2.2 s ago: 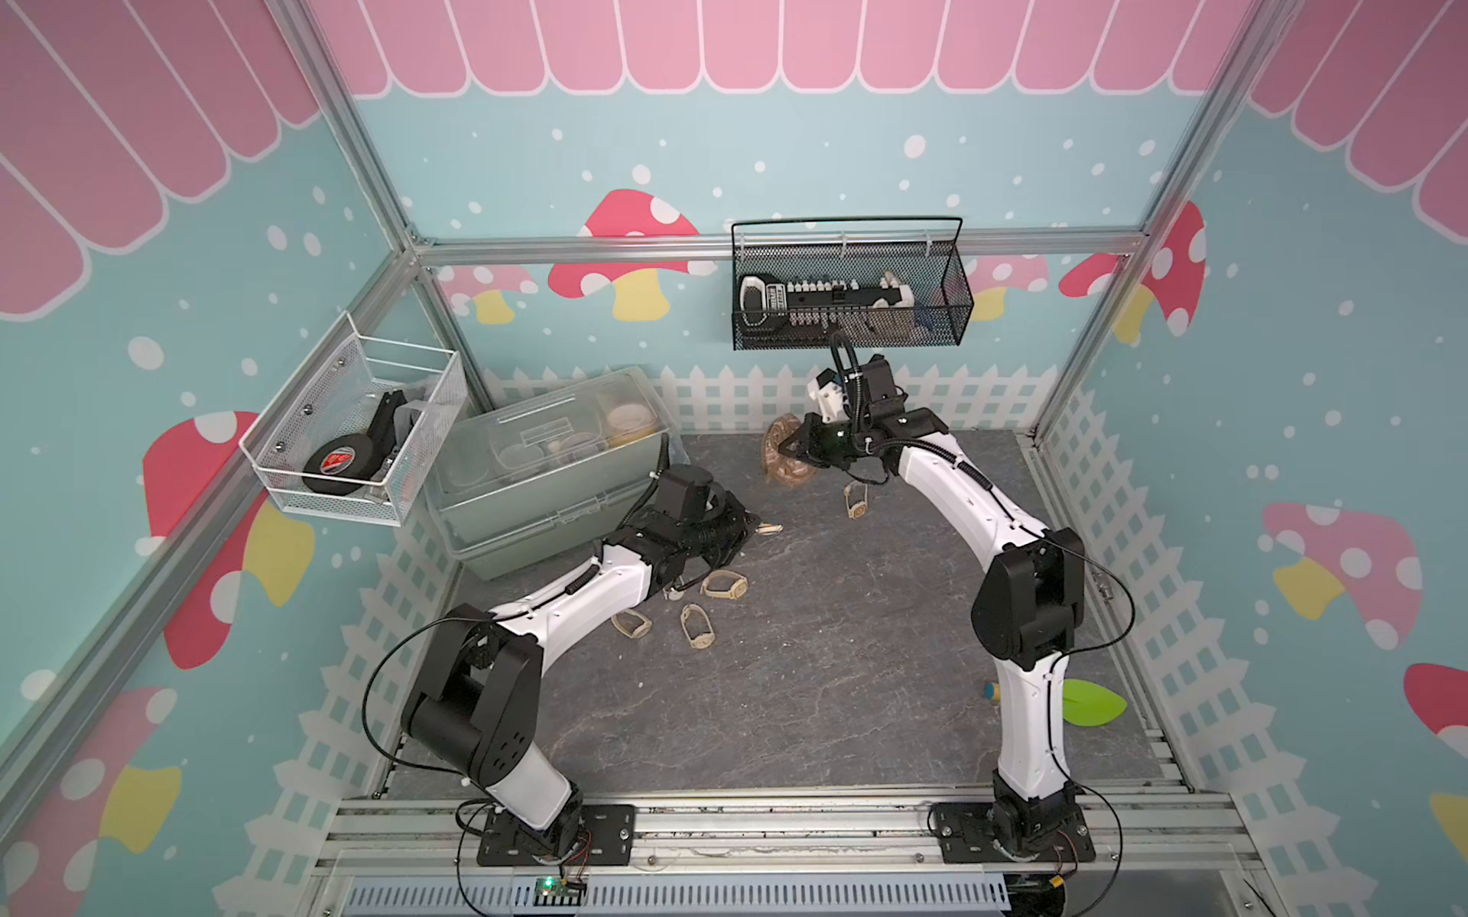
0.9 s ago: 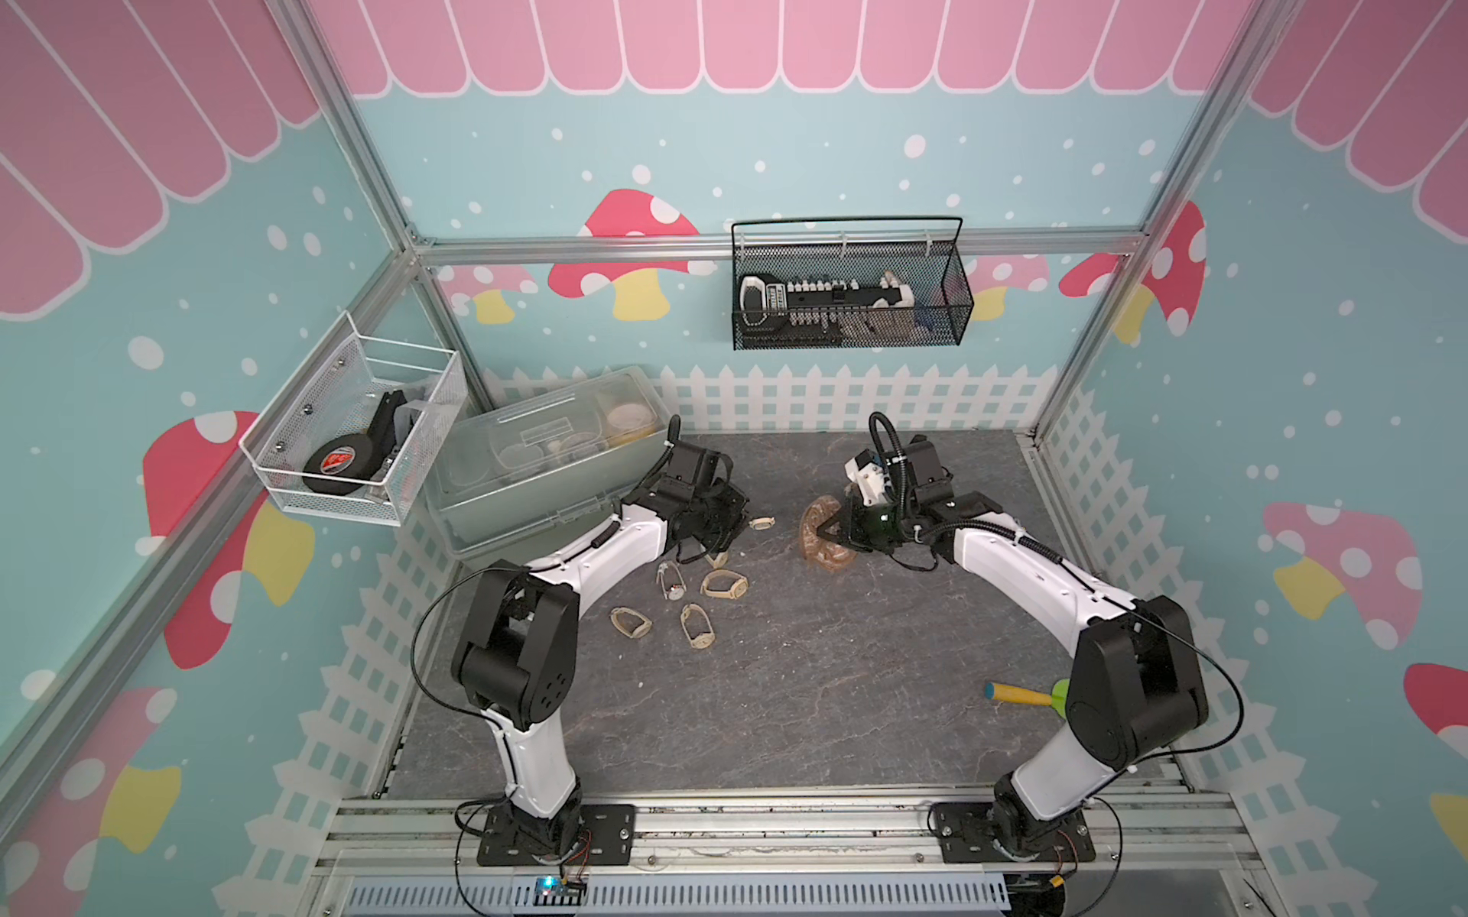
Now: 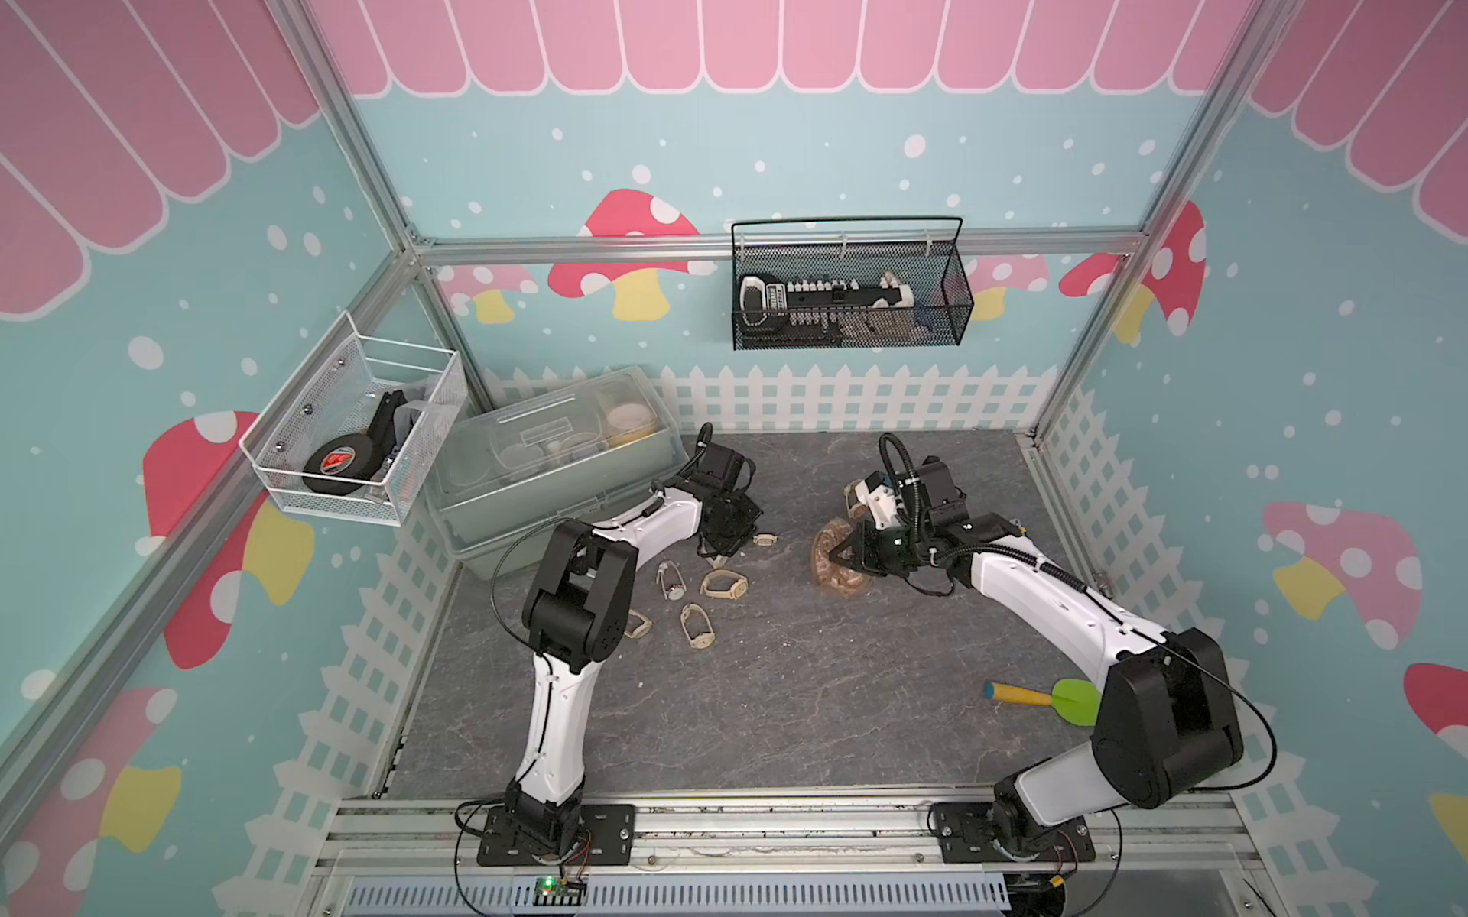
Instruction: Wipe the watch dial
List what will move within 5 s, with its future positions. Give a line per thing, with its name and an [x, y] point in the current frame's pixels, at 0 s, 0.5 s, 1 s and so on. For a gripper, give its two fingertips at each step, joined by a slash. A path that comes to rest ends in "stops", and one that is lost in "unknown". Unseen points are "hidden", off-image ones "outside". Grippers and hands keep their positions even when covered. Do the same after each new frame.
brown striped cloth: [840, 557] [842, 559] [842, 559] [848, 562] [871, 577] [898, 608] [911, 631] stops
beige wristwatch: [856, 497] [856, 497] [856, 497] [856, 497] [856, 497] [856, 497] [856, 498] [857, 500] [858, 501] [846, 513] [827, 531]
robot's left gripper: [756, 534]/[756, 533] [746, 543]/[752, 538] [734, 539]/[753, 525] [729, 522]/[771, 493] [774, 487]/[816, 460] [811, 502]/[847, 486] [828, 511]/[854, 500] [843, 496]/[858, 487] [858, 496]/[858, 496] [853, 509]/[853, 508] [829, 528]/[830, 528]
robot's right gripper: [833, 557]/[834, 557] [835, 560]/[835, 560] [835, 558]/[836, 559] [841, 555]/[841, 555] [867, 576]/[867, 576] [895, 609]/[896, 609] [907, 631]/[907, 631] stops

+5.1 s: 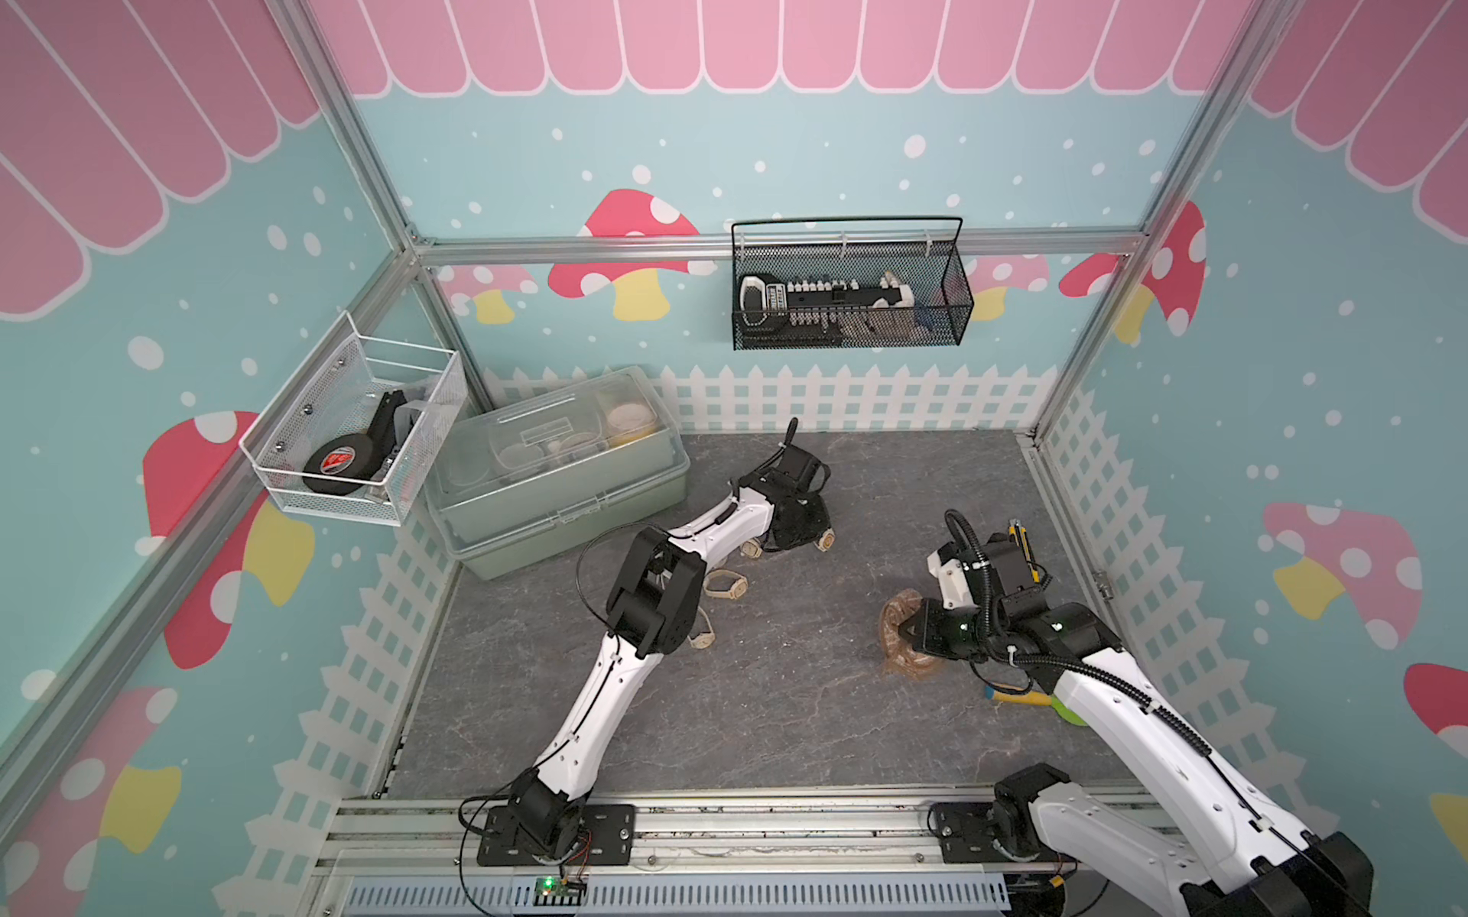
brown striped cloth: [911, 630] [902, 622] [895, 612] [895, 608] [895, 608] [895, 608] [895, 608] [892, 603] [883, 591] [844, 550] [803, 519]
beige wristwatch: [823, 534] [812, 537] [803, 539] [803, 540] [800, 542] [797, 545] [793, 547] [789, 549] [784, 548] [775, 519] [769, 490]
robot's left gripper: [819, 535]/[819, 535] [788, 528]/[792, 527] [782, 526]/[825, 515] [771, 558]/[818, 537] [779, 563]/[811, 548] [777, 556]/[810, 541] [785, 549]/[798, 543] [789, 546]/[791, 545] [781, 547]/[783, 546] [779, 506]/[780, 505] [772, 489]/[773, 488]
robot's right gripper: [904, 630]/[905, 630] [893, 619]/[894, 619] [889, 613]/[890, 613] [889, 610]/[889, 610] [889, 609]/[890, 609] [890, 609]/[890, 609] [891, 609]/[891, 609] [890, 609]/[891, 609] [878, 594]/[879, 594] [842, 545]/[843, 545] [794, 518]/[795, 518]

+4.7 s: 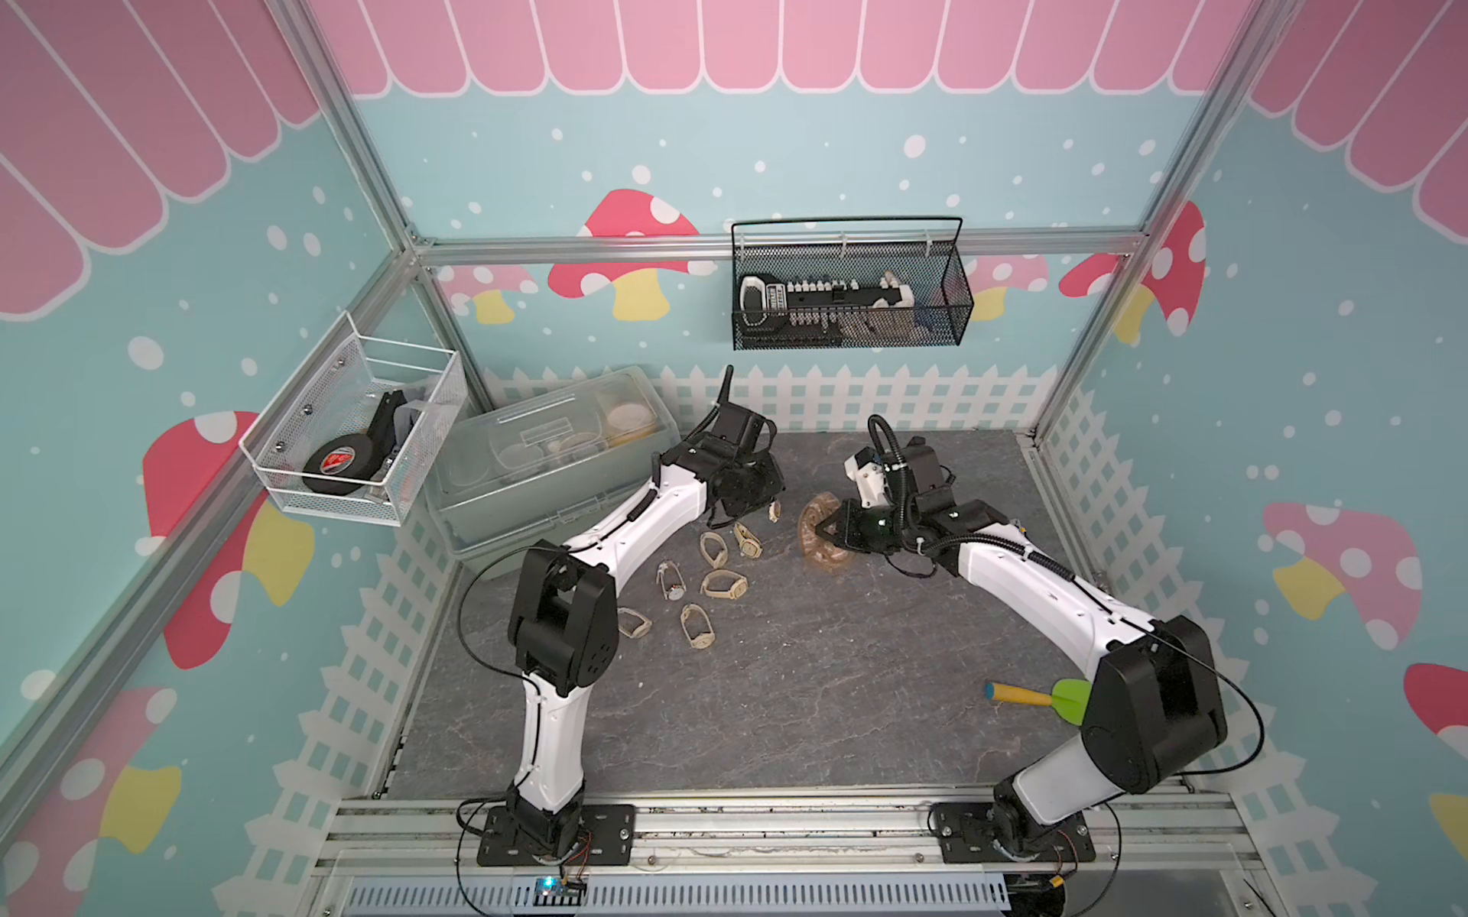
brown striped cloth: [823, 530] [789, 511] [777, 496] [779, 478] [796, 476] [775, 486] [759, 481] [753, 478] [775, 468] [792, 479] [779, 482]
beige wristwatch: [773, 502] [766, 481] [753, 472] [748, 470] [747, 458] [743, 456] [736, 449] [731, 447] [759, 463] [753, 453] [748, 449]
robot's left gripper: [775, 492]/[776, 492] [774, 492]/[775, 492] [766, 485]/[767, 484] [765, 478]/[765, 477] [751, 457]/[752, 456] [755, 460]/[755, 459] [749, 457]/[750, 457] [746, 451]/[746, 450] [767, 463]/[768, 463] [755, 451]/[756, 451] [759, 452]/[760, 451]
robot's right gripper: [820, 530]/[820, 530] [785, 513]/[785, 513] [768, 496]/[768, 497] [773, 480]/[773, 481] [801, 477]/[801, 477] [774, 486]/[775, 486] [754, 483]/[755, 483] [747, 475]/[747, 475] [762, 459]/[762, 460] [796, 486]/[797, 486] [774, 488]/[774, 488]

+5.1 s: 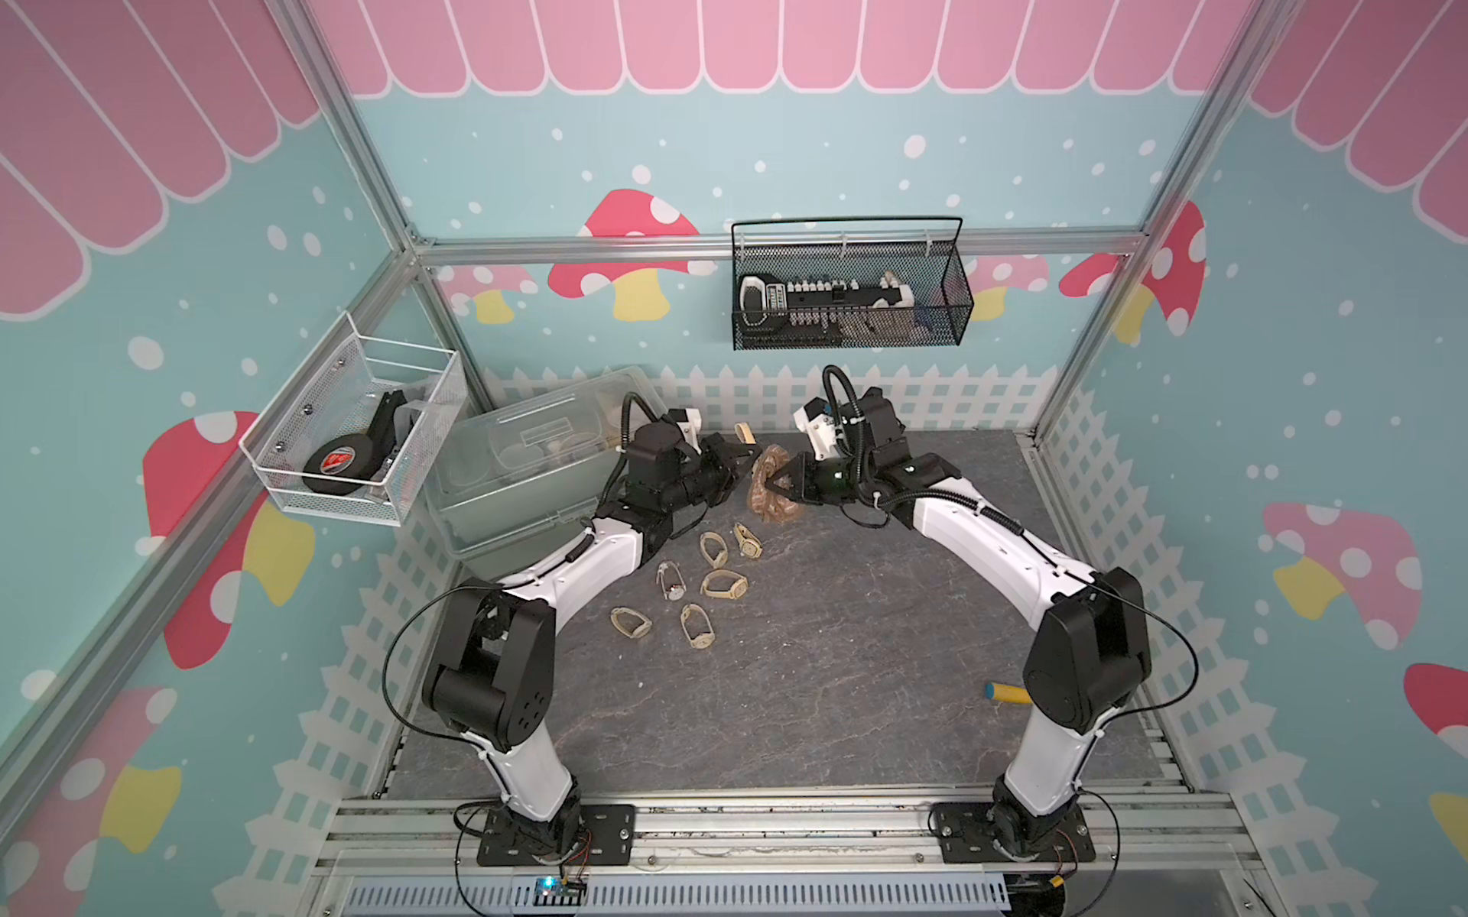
brown striped cloth: [773, 481] [760, 478] [772, 482] [791, 489] [810, 496] [817, 502] [828, 525] [844, 548] stops
beige wristwatch: [748, 449] [736, 449] [739, 453] [745, 458] [751, 462] [775, 465] [780, 509] [773, 527] [773, 529] [763, 528] [756, 526]
robot's left gripper: [759, 452]/[760, 451] [750, 453]/[750, 453] [751, 453]/[751, 453] [755, 449]/[755, 448] [759, 458]/[759, 457] [784, 464]/[784, 463] [786, 504]/[787, 503] [781, 519]/[781, 519] [777, 523]/[782, 520] [761, 527]/[792, 512] [736, 485]/[784, 461]
robot's right gripper: [769, 483]/[770, 483] [752, 478]/[752, 478] [752, 482]/[752, 482] [801, 487]/[801, 487] [811, 498]/[811, 498] [813, 503]/[814, 504] [826, 527]/[827, 527] [841, 549]/[841, 550] stops

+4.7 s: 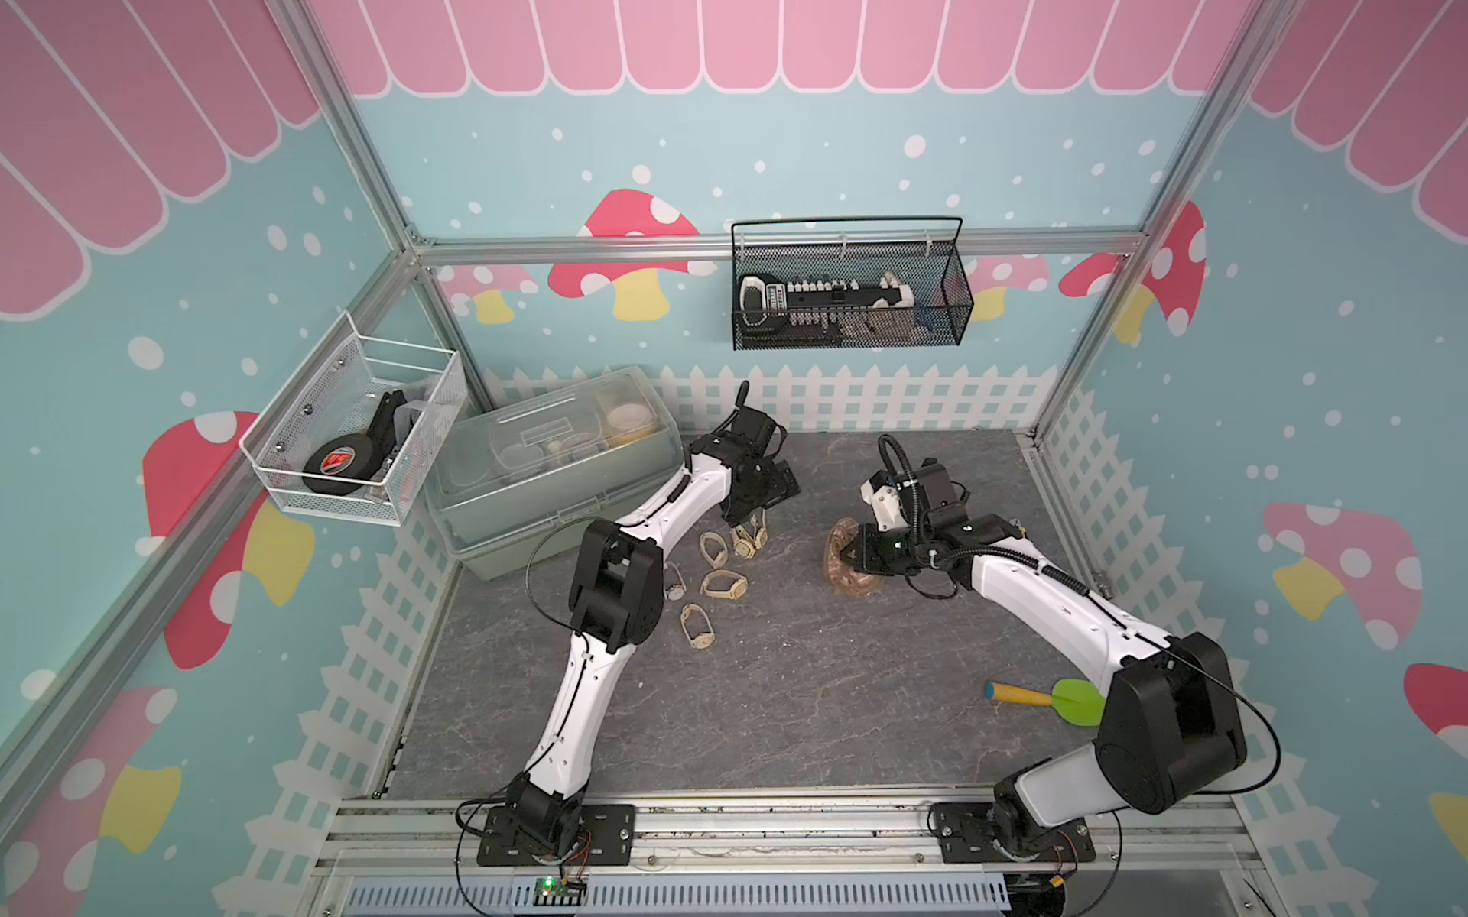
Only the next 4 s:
robot's left gripper: [751, 514]/[793, 492] [717, 501]/[768, 478] [661, 542]/[717, 521] [628, 548]/[687, 528] [596, 564]/[653, 547] [557, 571]/[613, 554] [551, 560]/[606, 546] stops
robot's right gripper: [845, 556]/[846, 556] [843, 537]/[843, 537] [837, 542]/[854, 543] [836, 525]/[885, 525] [911, 529]/[968, 529] [953, 563]/[1011, 565] stops

